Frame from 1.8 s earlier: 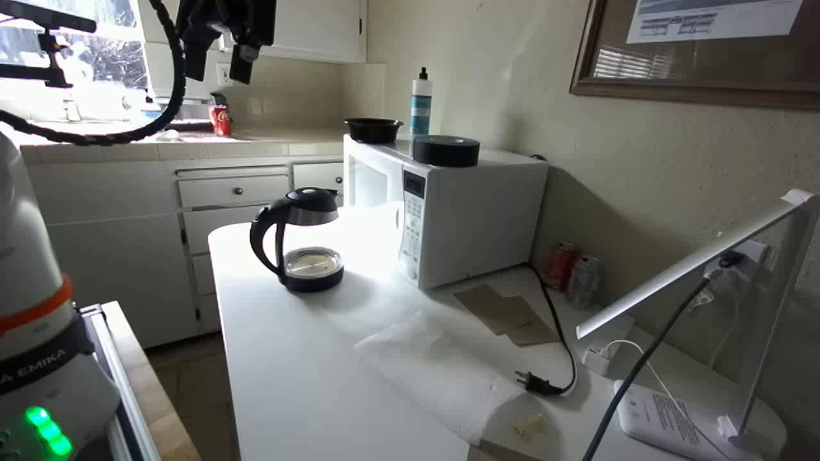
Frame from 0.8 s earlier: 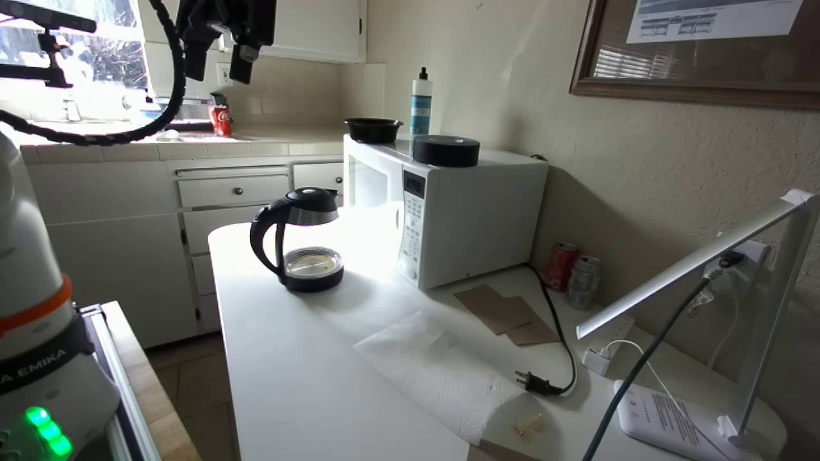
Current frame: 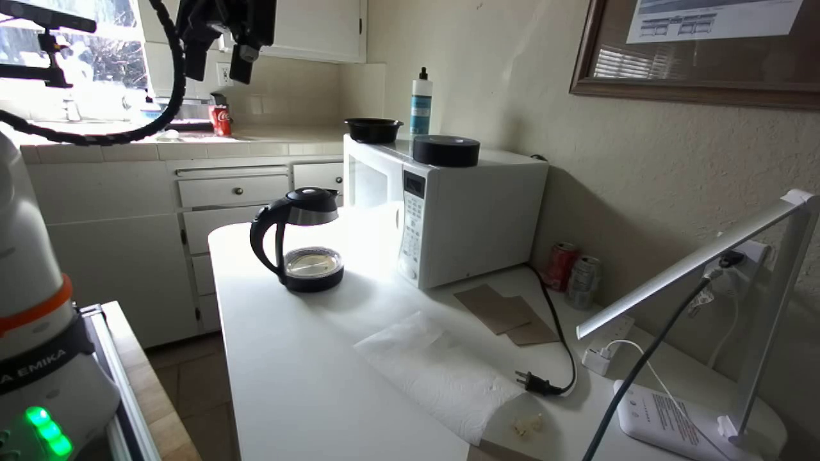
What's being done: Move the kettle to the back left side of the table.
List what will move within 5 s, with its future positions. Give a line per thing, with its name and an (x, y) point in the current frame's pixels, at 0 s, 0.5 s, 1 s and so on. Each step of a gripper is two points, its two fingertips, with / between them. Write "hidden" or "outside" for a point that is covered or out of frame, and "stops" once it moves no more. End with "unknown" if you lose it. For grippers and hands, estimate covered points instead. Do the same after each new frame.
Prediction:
gripper: (240, 82)/(197, 80) (240, 82)/(197, 80) (236, 86)/(194, 82) (213, 111)/(178, 97) (214, 112)/(184, 99) (233, 140)/(213, 133) (243, 147)/(222, 142) (268, 164)/(254, 153) (260, 179)/(249, 169) (282, 195)/(264, 180) (277, 213)/(262, 196)

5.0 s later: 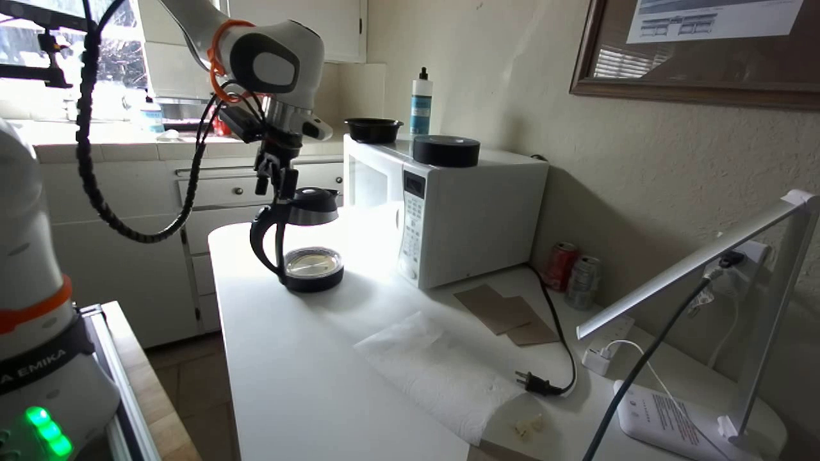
glass kettle with black handle: (301, 239) (301, 239) (301, 239) (302, 240) (302, 241) (291, 243) (298, 248) (309, 253) stops
gripper: (277, 213)/(262, 196) (278, 217)/(265, 201) (281, 221)/(271, 209) (283, 222)/(275, 214) (282, 221)/(276, 215) (273, 213)/(269, 207) (277, 218)/(277, 211) (281, 226)/(283, 218) (279, 230)/(283, 219) (274, 235)/(281, 222) (271, 243)/(276, 235)

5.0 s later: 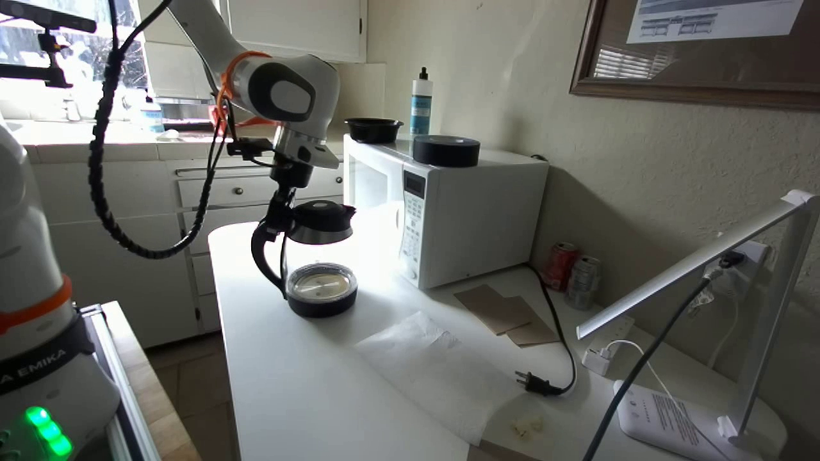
glass kettle with black handle: (310, 256) (313, 256) (314, 253) (314, 252) (323, 250) (332, 248) (337, 246) (338, 252) (365, 259) (414, 262) (484, 258)
gripper: (271, 243)/(276, 235) (277, 240)/(279, 234) (287, 221)/(290, 216) (296, 219)/(300, 213) (307, 218)/(312, 211) (318, 211)/(324, 204) (321, 208)/(327, 200) (320, 214)/(325, 206) (337, 224)/(340, 215) (404, 219)/(399, 212) (477, 203)/(464, 202)

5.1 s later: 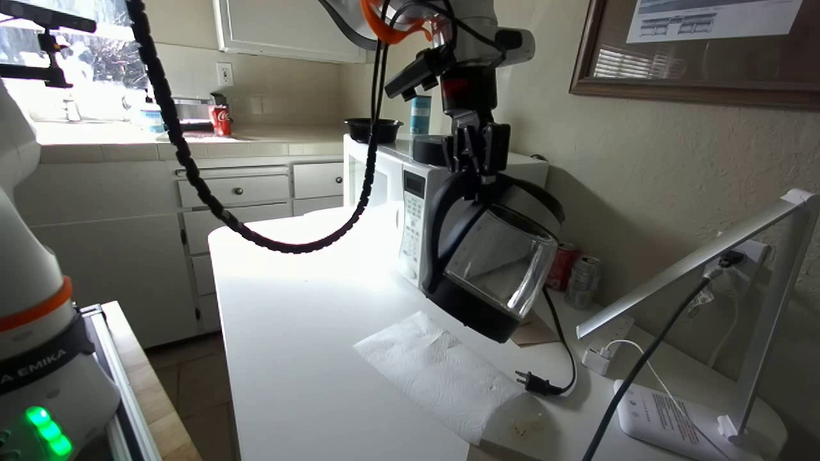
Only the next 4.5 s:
glass kettle with black handle: (493, 257) (497, 262) (507, 265) (526, 258) (536, 248) (536, 260) (532, 267) (527, 269) (510, 278) (500, 281)
gripper: (484, 202)/(471, 201) (497, 203)/(483, 203) (496, 222)/(483, 220) (521, 216)/(508, 213) (531, 208)/(518, 206) (533, 222)/(520, 219) (532, 232)/(520, 228) (525, 231)/(512, 229) (493, 255)/(478, 253) (483, 250)/(450, 247)

